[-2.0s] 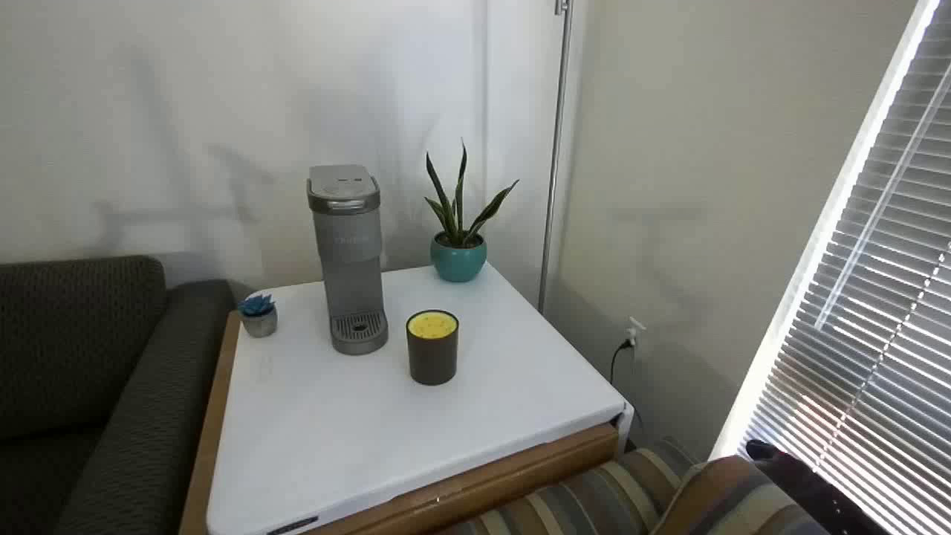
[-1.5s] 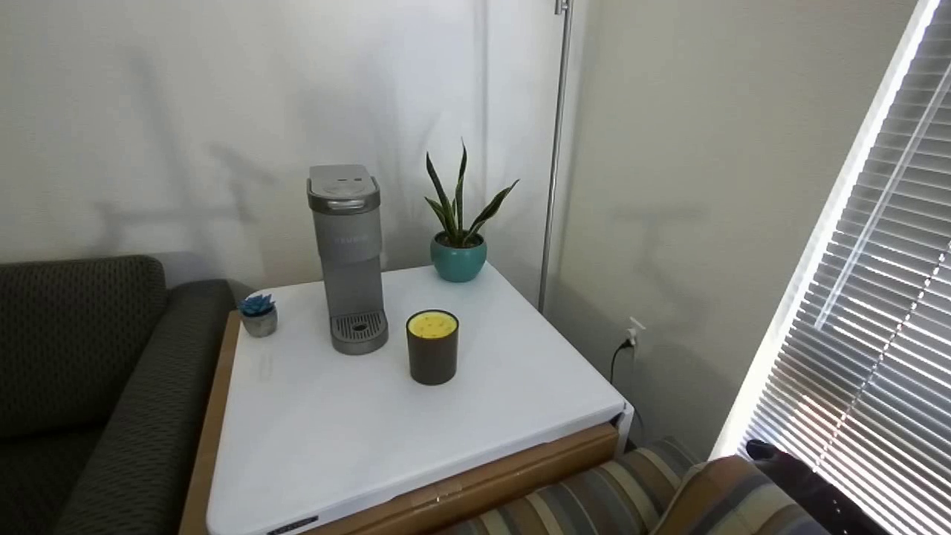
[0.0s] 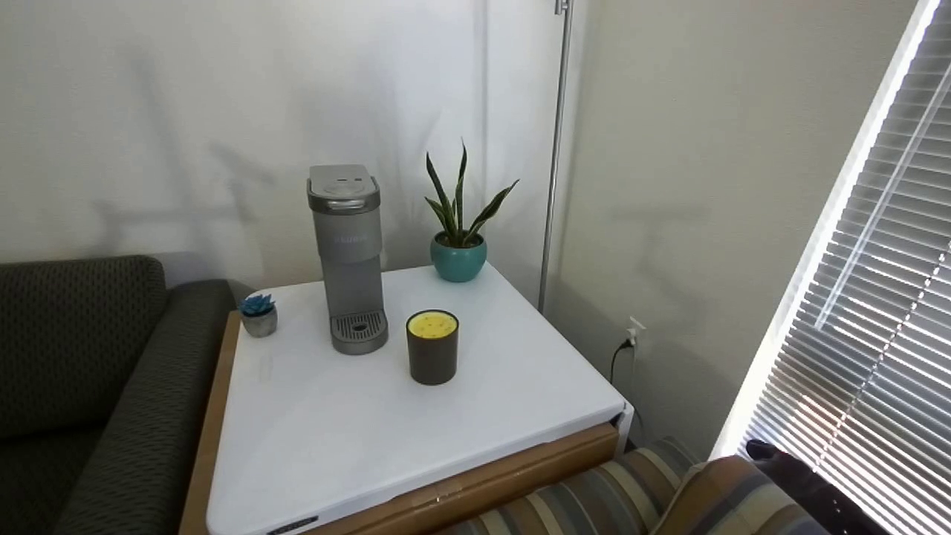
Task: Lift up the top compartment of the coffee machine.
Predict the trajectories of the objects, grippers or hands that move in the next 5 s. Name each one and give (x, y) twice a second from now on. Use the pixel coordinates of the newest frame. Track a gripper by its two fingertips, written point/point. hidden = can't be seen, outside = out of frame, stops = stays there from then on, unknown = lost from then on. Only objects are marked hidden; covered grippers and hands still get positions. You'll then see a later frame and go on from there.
gripper: outside outside outside outside outside outside outside outside (124, 25)/outside (138, 117)/(124, 54) (153, 166)/(148, 102)

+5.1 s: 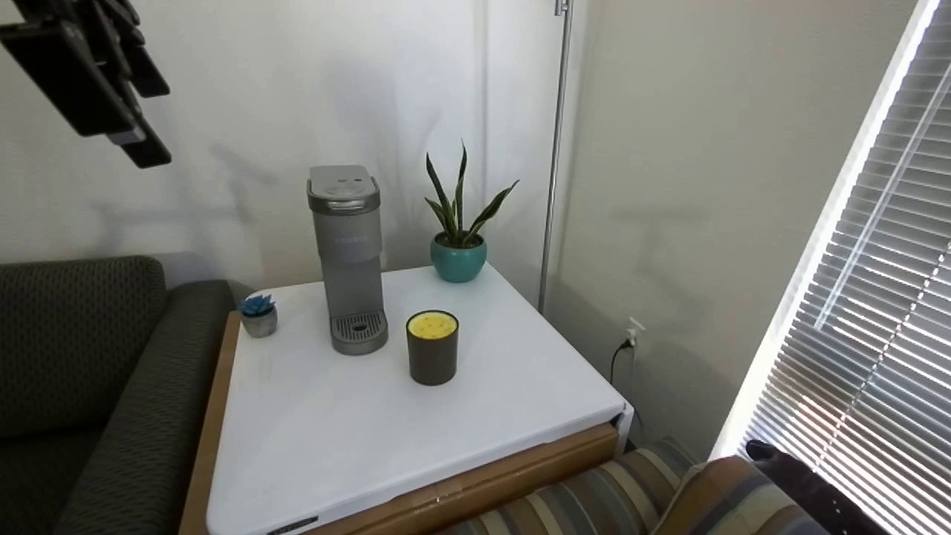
gripper: (162, 158)/(157, 95) (180, 205)/(178, 147) (188, 220)/(189, 163) (236, 231)/(237, 173) (282, 232)/(276, 178) (290, 237)/(284, 184) (308, 247)/(294, 195) (343, 251)/(335, 225) (345, 227)/(345, 227) (350, 228)/(350, 228) (358, 209)/(357, 208)

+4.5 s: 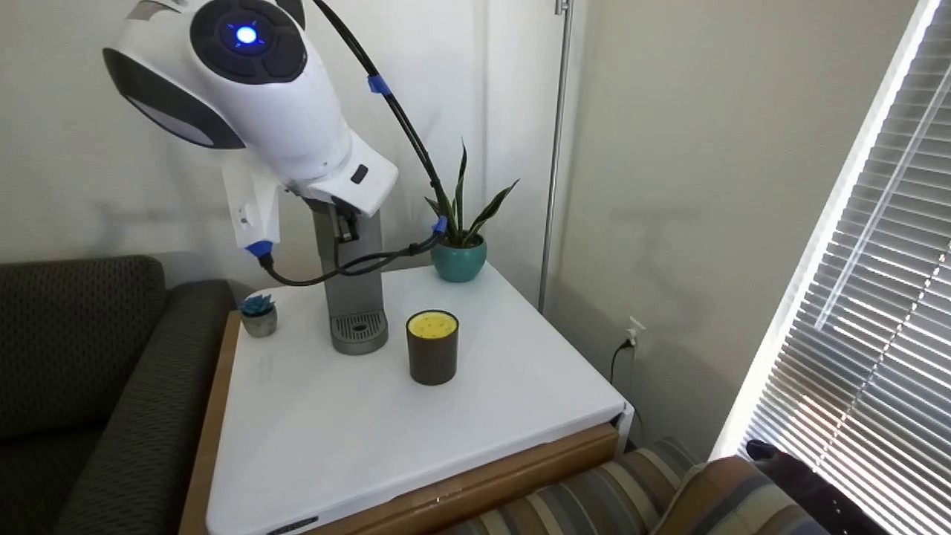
gripper: (351, 227)/(351, 227) (358, 207)/(358, 206) (358, 186)/(357, 186) (356, 184)/(356, 183) (354, 162)/(354, 162) (351, 151)/(351, 151) (362, 150)/(362, 150) (379, 160)/(379, 160) (352, 201)/(352, 201) (344, 209)/(344, 209) (344, 201)/(344, 201)

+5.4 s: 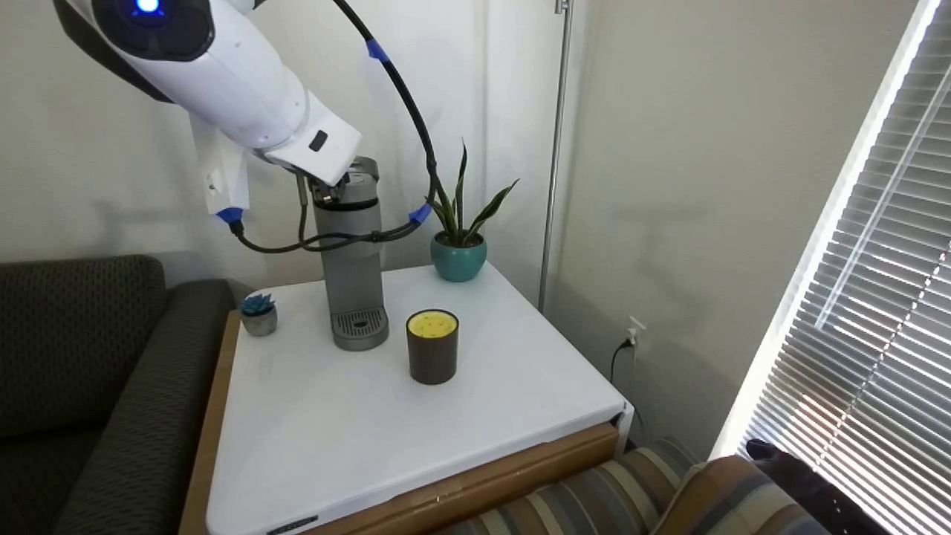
coffee machine lid with handle: (343, 180) (343, 176) (341, 169) (338, 162) (333, 157) stops
gripper: (342, 186)/(341, 185) (340, 179)/(340, 179) (339, 163)/(339, 163) (333, 146)/(333, 145) (325, 137)/(325, 136) (324, 134)/(323, 134) (324, 133)/(324, 133) (323, 129)/(323, 129) (323, 125)/(323, 124) stops

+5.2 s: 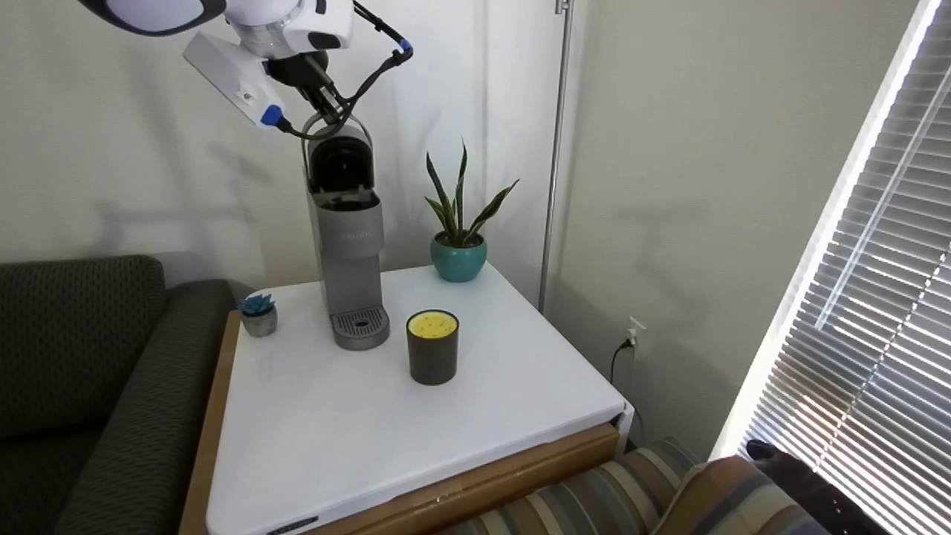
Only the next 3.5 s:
gripper: (334, 124)/(334, 124) (339, 128)/(339, 127) (348, 115)/(348, 115) (354, 90)/(354, 90) (353, 90)/(350, 85) (359, 97)/(339, 68) (360, 100)/(331, 57) (360, 101)/(331, 57)

